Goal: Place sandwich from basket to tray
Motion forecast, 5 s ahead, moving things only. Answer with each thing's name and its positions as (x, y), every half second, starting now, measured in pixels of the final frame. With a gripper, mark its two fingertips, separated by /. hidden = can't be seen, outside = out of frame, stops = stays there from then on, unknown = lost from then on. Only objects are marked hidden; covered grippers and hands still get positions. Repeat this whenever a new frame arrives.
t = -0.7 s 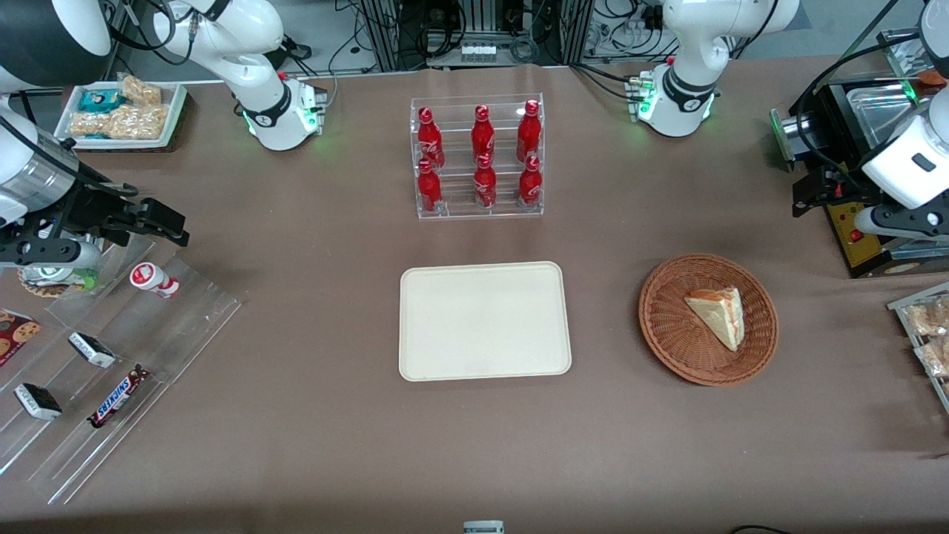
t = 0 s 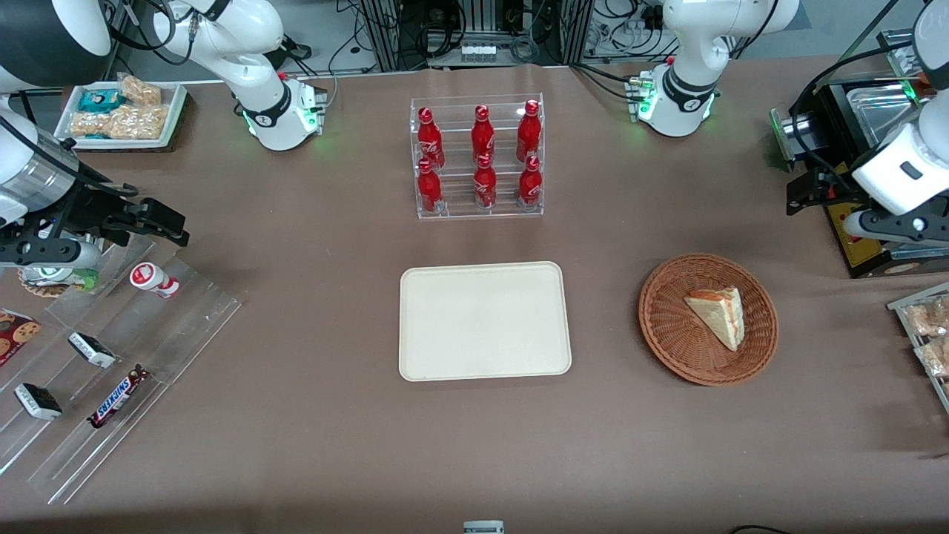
triangular sandwich: (718, 316) (718, 316) (718, 316) (718, 316) (718, 316) (687, 316) (607, 321) (518, 327) (480, 329) stops
gripper: (790, 210)/(851, 218) (757, 248)/(810, 255) (728, 280)/(773, 279) (722, 310)/(752, 288) (714, 317)/(729, 298) (694, 309)/(704, 301) (579, 313)/(585, 311) (483, 316)/(490, 315) (479, 315)/(486, 314) (463, 311)/(500, 305) (545, 299)/(594, 284)

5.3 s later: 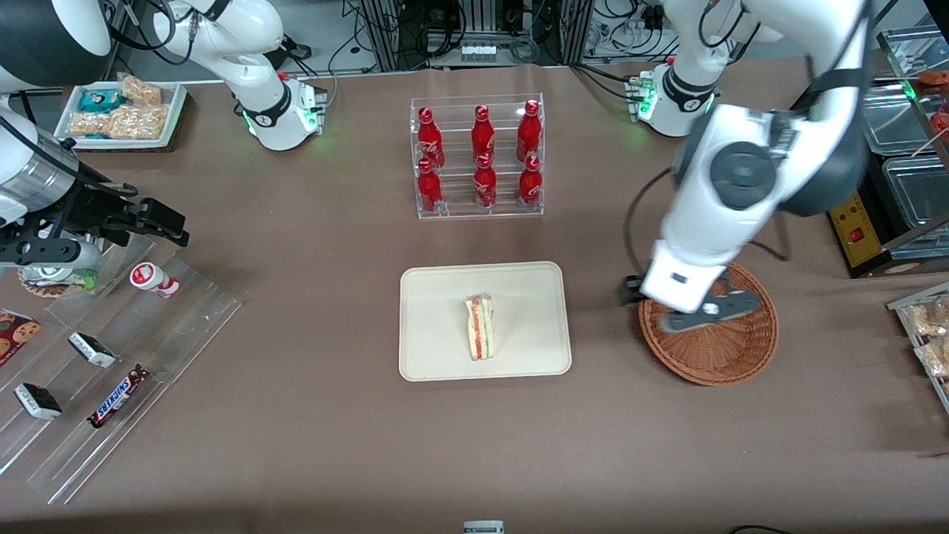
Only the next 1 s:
gripper: (625, 306)/(675, 291) (724, 267)/(778, 259) (770, 227)/(830, 229)

